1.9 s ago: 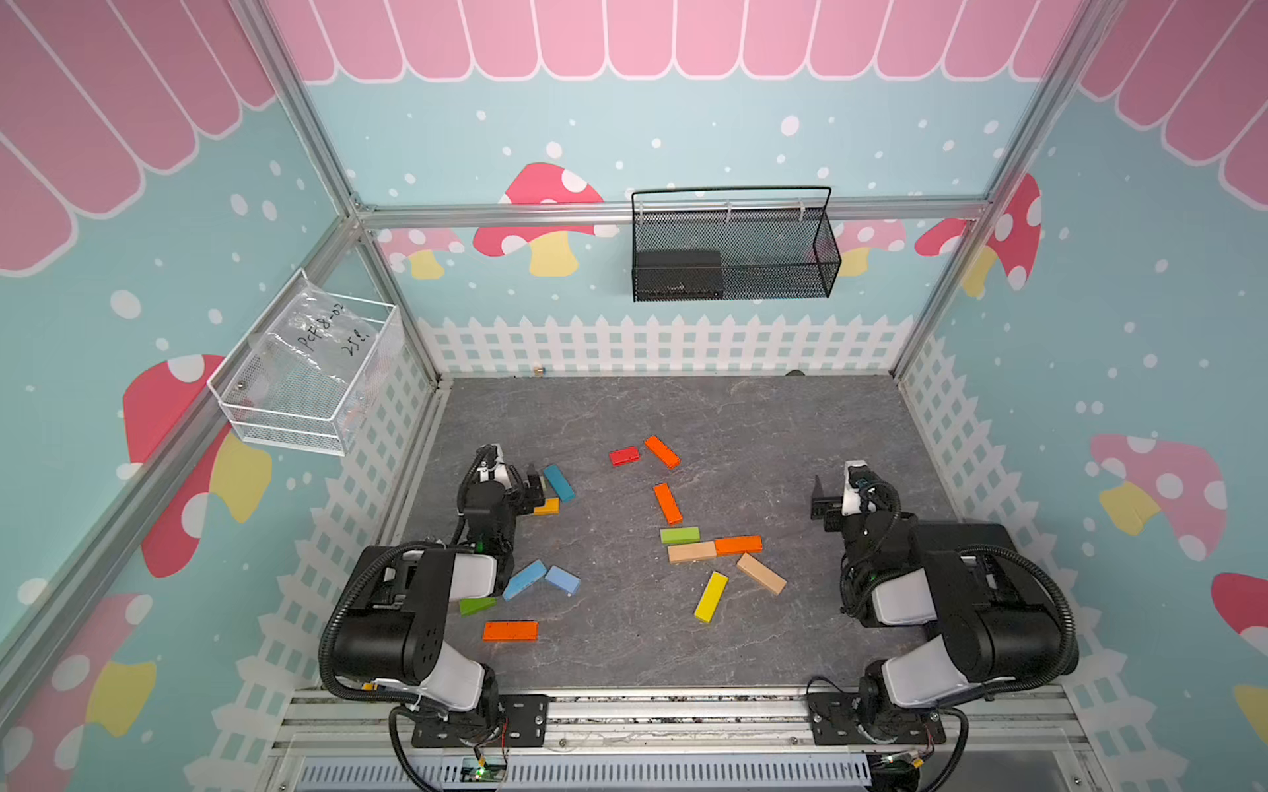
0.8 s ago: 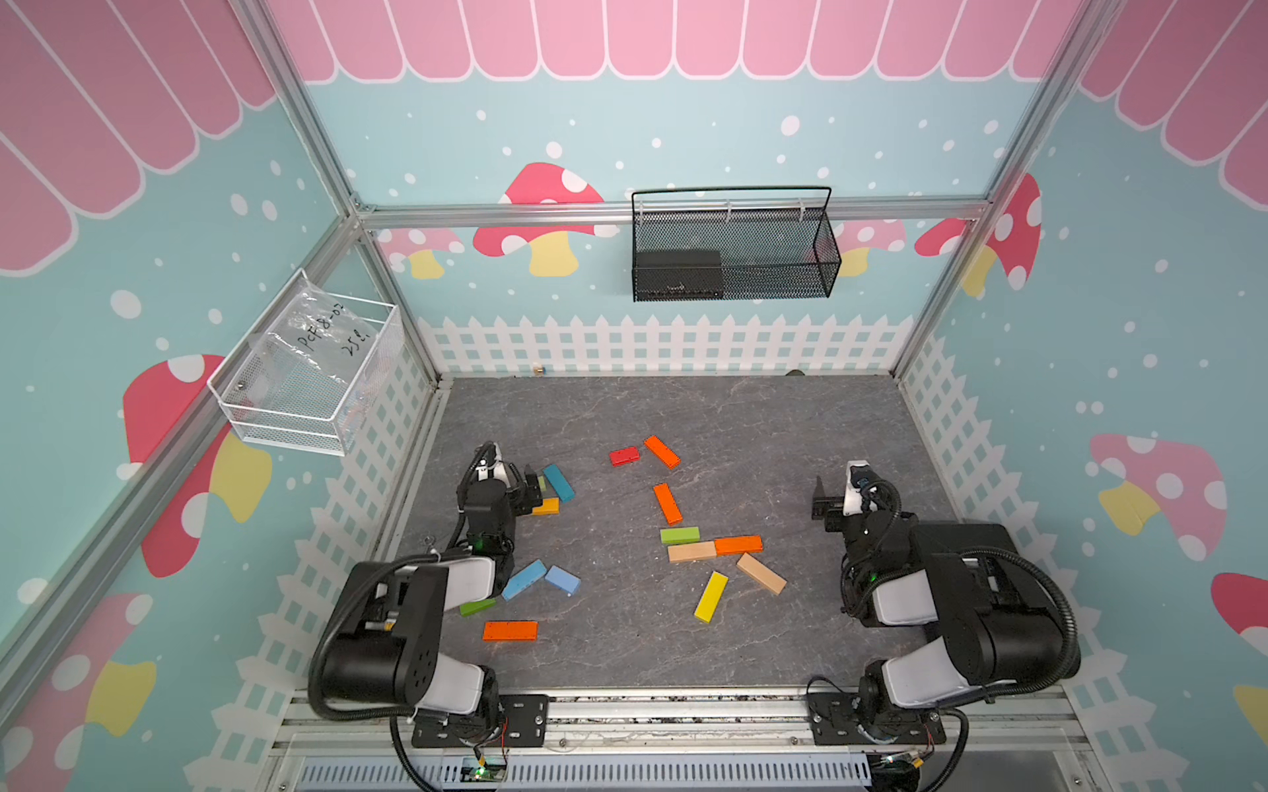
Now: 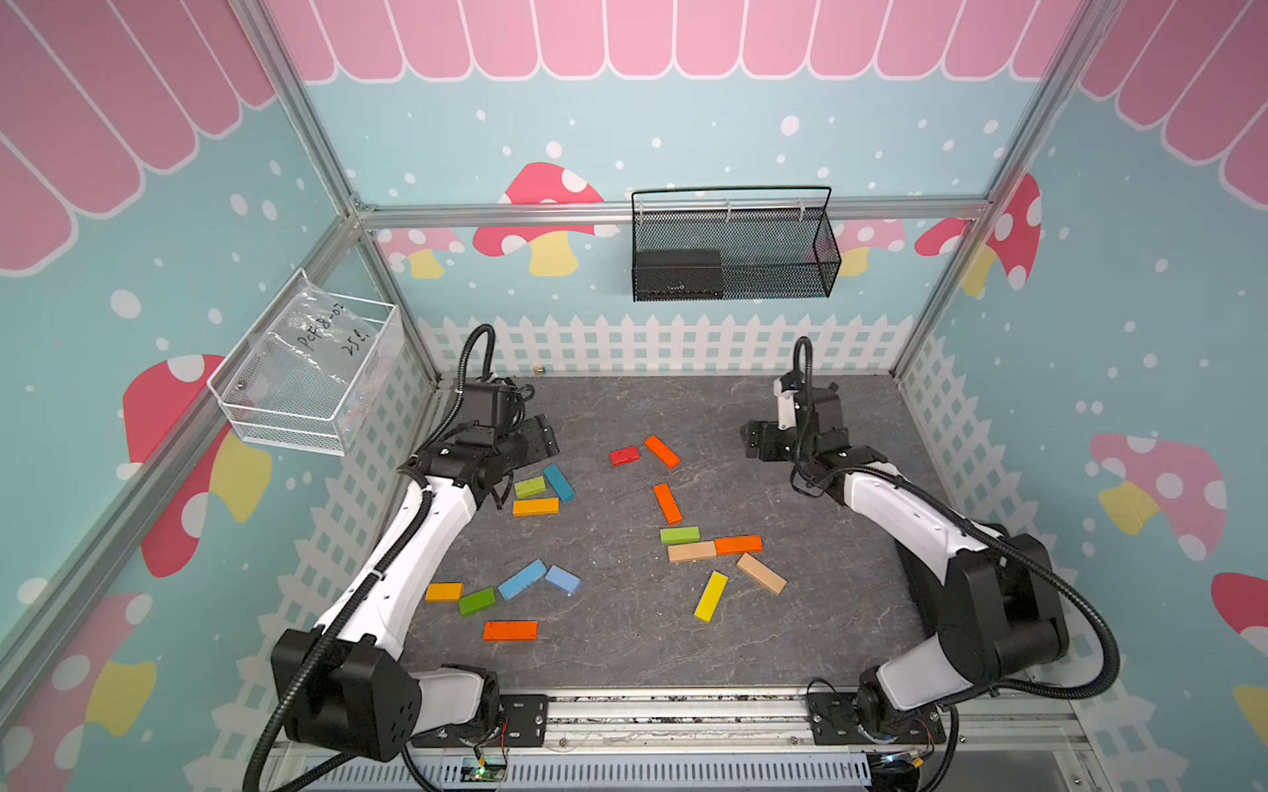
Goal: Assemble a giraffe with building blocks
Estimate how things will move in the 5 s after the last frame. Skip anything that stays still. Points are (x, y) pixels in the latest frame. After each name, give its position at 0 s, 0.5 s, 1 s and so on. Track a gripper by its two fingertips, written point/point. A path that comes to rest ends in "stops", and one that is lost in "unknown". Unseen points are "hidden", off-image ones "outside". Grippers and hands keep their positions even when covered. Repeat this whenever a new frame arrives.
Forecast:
robot's left gripper: (513, 446)/(553, 433) (587, 455)/(622, 445) (609, 455)/(647, 448) (606, 457)/(646, 452) (607, 456)/(642, 451) (614, 457)/(638, 454) (652, 424)/(679, 420) (693, 439)/(718, 433) (702, 445)/(726, 439) stops
robot's right gripper: (741, 430)/(780, 430) (697, 455)/(734, 445) (713, 452)/(753, 440) (741, 452)/(783, 442) (737, 456)/(778, 446) (738, 459)/(779, 448) (760, 428)/(806, 422) (776, 423)/(823, 420) (772, 430)/(817, 428) stops

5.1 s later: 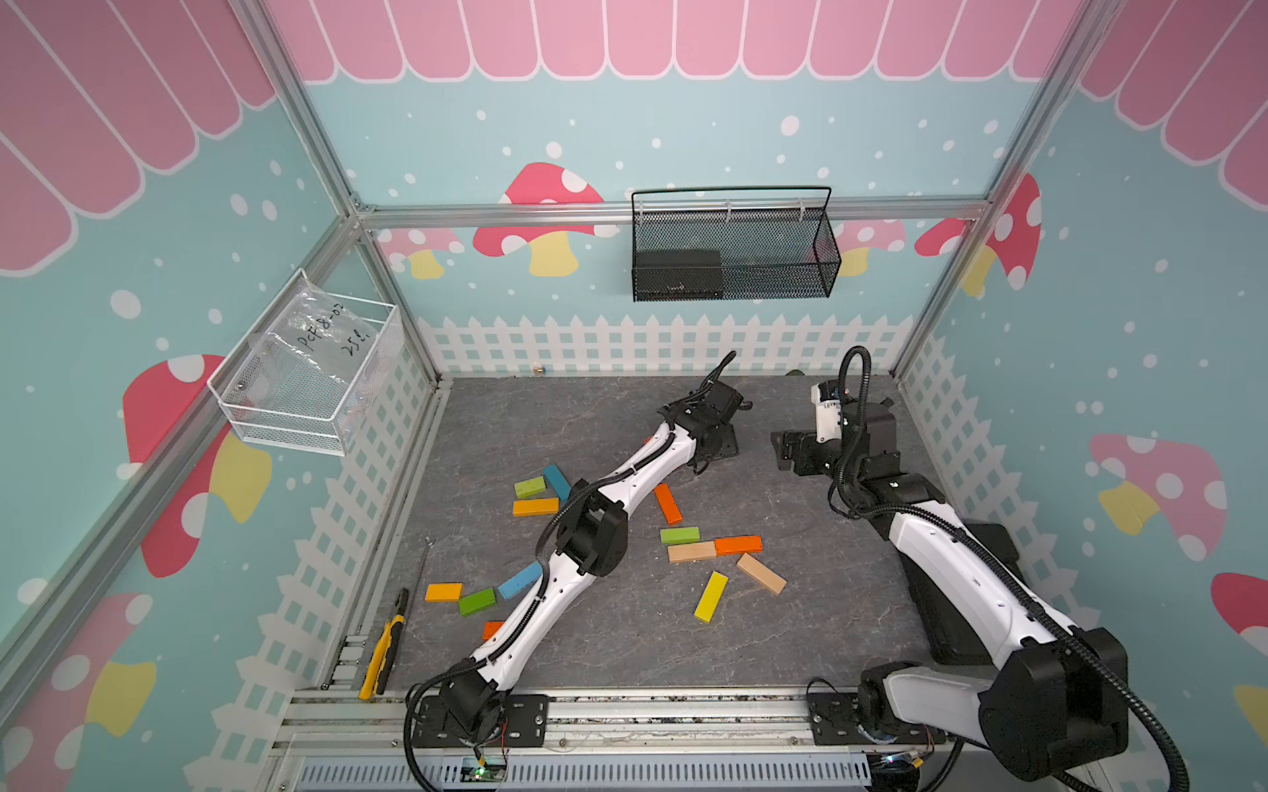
robot's left gripper: (702, 452)/(730, 446) (701, 453)/(732, 446) (690, 407)/(731, 399) (574, 422)/(615, 407) (556, 473)/(597, 458) (559, 479)/(600, 465) stops
robot's right gripper: (773, 435)/(819, 433) (773, 435)/(819, 433) (758, 438)/(799, 439) (709, 448)/(748, 439) (697, 456)/(736, 445) (707, 459)/(731, 454) (709, 443)/(734, 441) (714, 441)/(740, 441) (706, 444)/(737, 443) (698, 426)/(736, 423) (649, 437)/(681, 422)

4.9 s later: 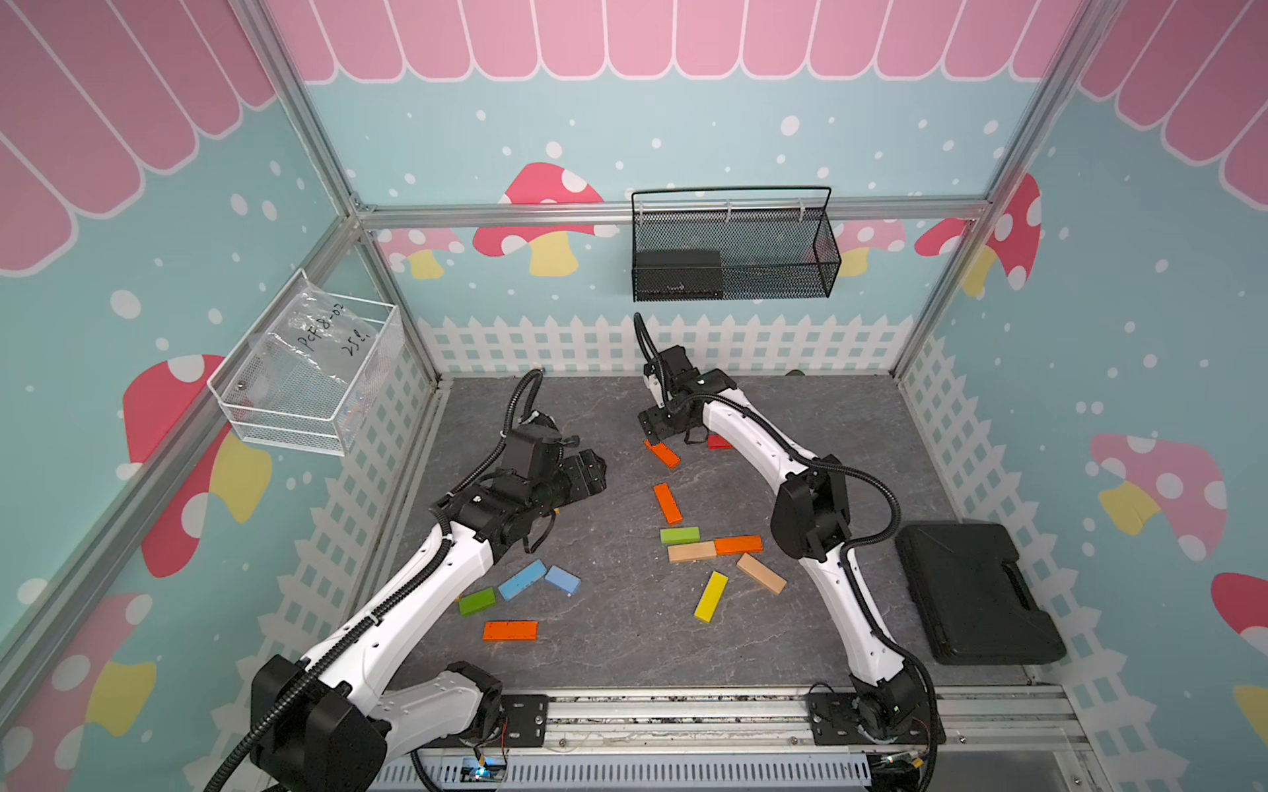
orange block: (662, 451) (662, 451) (666, 453) (668, 440) (747, 445) (765, 469) (760, 468) (756, 467) (751, 465) (747, 458) (744, 453)
robot's left gripper: (565, 478)/(604, 464) (597, 492)/(630, 480) (605, 497)/(636, 485) (605, 497)/(636, 486) (630, 511)/(663, 504) stops
robot's right gripper: (648, 432)/(681, 418) (651, 453)/(677, 440) (656, 455)/(671, 447) (660, 437)/(671, 433) (738, 443)/(751, 442) (756, 467)/(768, 467) (738, 464)/(763, 464) (743, 474)/(767, 473) (745, 471)/(757, 471) (739, 462)/(751, 461) (736, 458)/(749, 458)

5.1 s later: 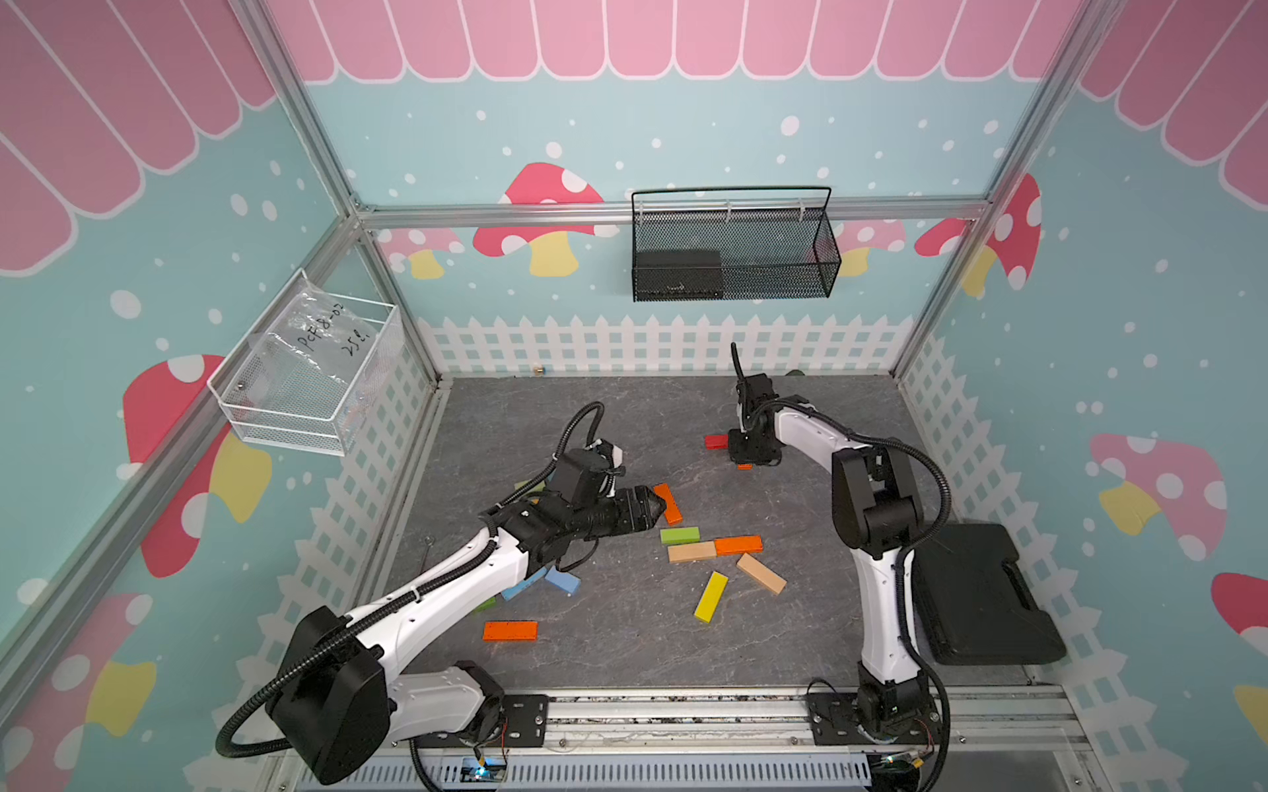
orange block: (668, 503) (668, 503) (668, 503) (668, 503) (668, 503) (668, 504) (671, 504) (711, 498) (740, 496) stops
robot's left gripper: (631, 512)/(665, 505) (630, 513)/(664, 506) (629, 511)/(663, 504) (618, 505)/(652, 498) (610, 538)/(642, 531) (611, 539)/(643, 532) (611, 538)/(643, 531) (620, 531)/(652, 524) (642, 534)/(674, 527) stops
robot's right gripper: (736, 458)/(749, 458) (736, 458)/(751, 458) (732, 452)/(757, 451) (687, 439)/(713, 434) (654, 490)/(680, 481) (654, 509)/(678, 501) (660, 509)/(675, 504) (701, 491)/(714, 488) (740, 507)/(753, 506) stops

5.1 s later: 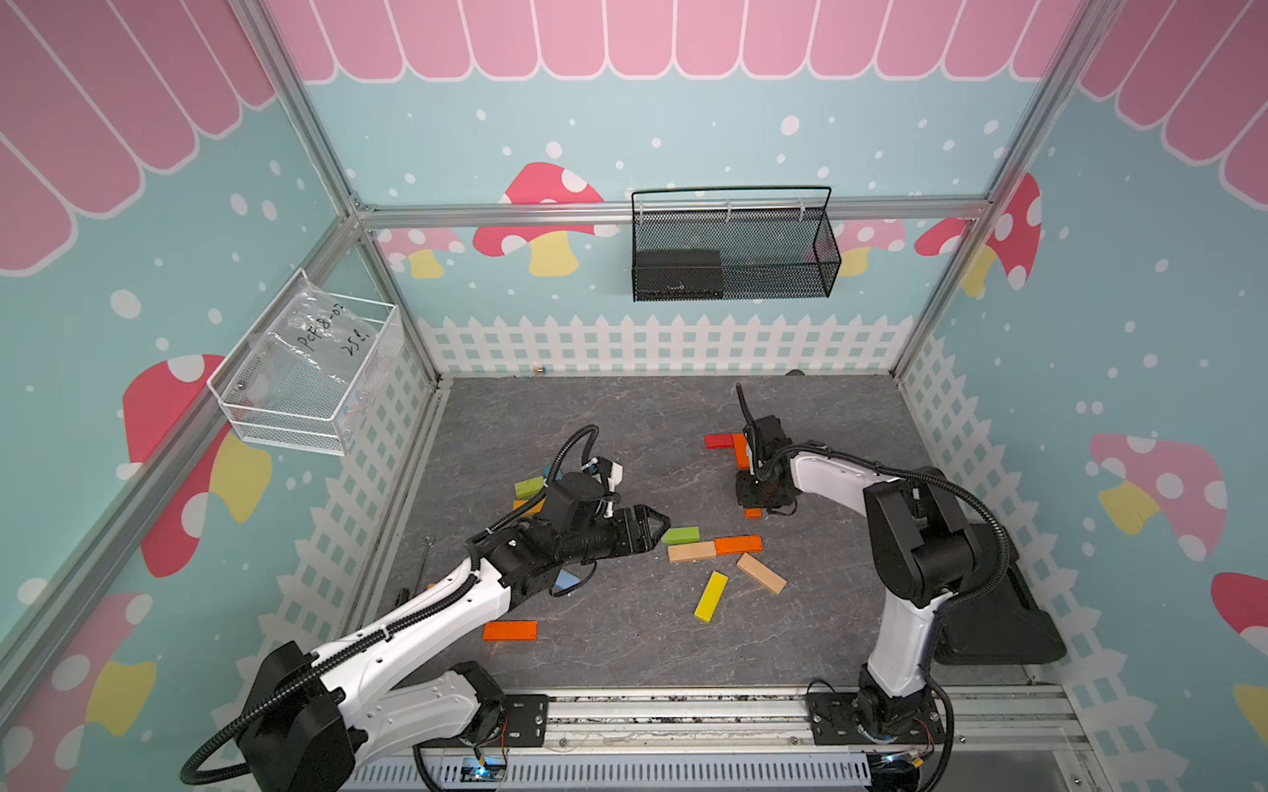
robot's right gripper: (744, 500)/(756, 500) (743, 495)/(756, 495) (742, 491)/(756, 492) (739, 489)/(758, 489) (734, 483)/(767, 483) (741, 447)/(771, 443) (722, 522)/(737, 499) (726, 559)/(733, 533) (730, 561)/(736, 536) (734, 553)/(739, 541) (746, 541)/(756, 531)

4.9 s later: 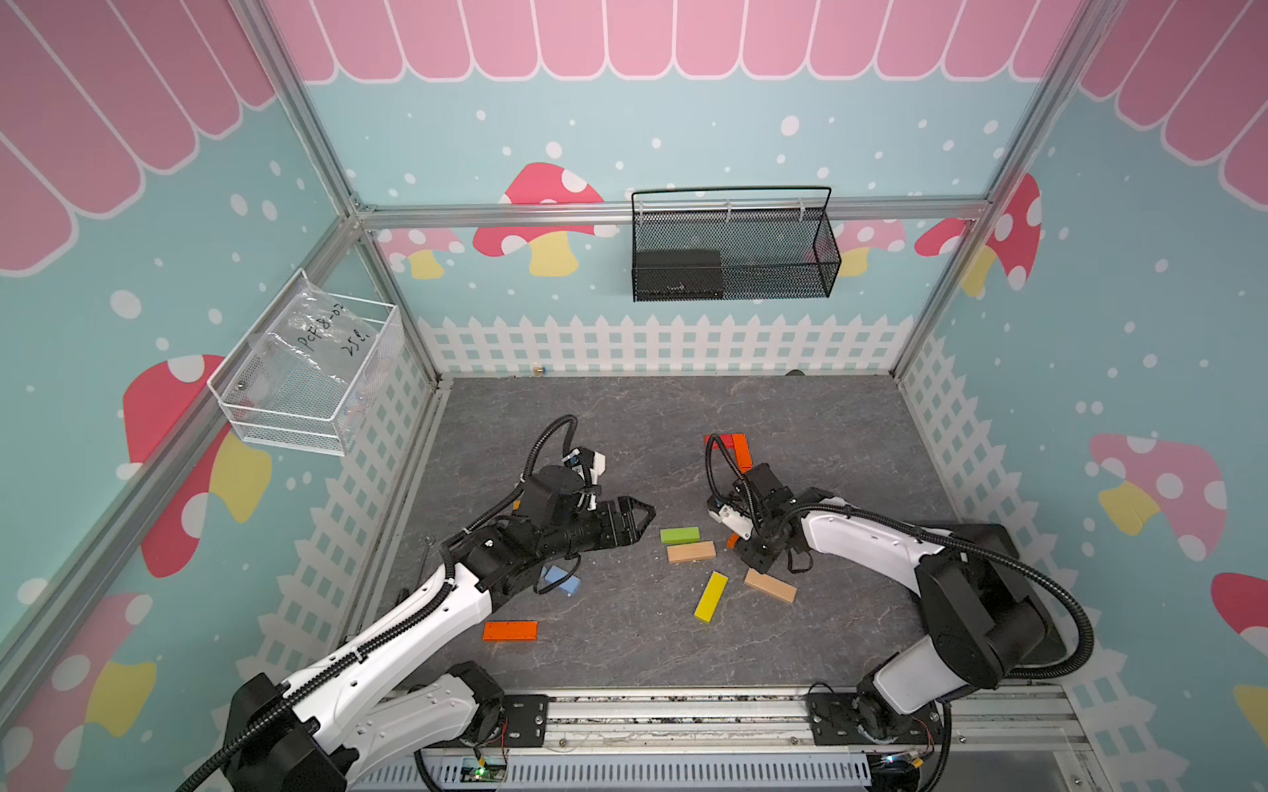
robot's left gripper: (621, 518)/(654, 512) (633, 516)/(666, 511) (653, 520)/(685, 516) (653, 519)/(686, 515) (652, 519)/(684, 515) (654, 525)/(686, 522) stops
robot's right gripper: (745, 554)/(753, 543) (755, 514)/(768, 510) (760, 539)/(774, 537) (754, 537)/(767, 537) (753, 530)/(766, 530) (749, 528)/(769, 529) (752, 529)/(766, 529) (749, 525)/(762, 525) stops

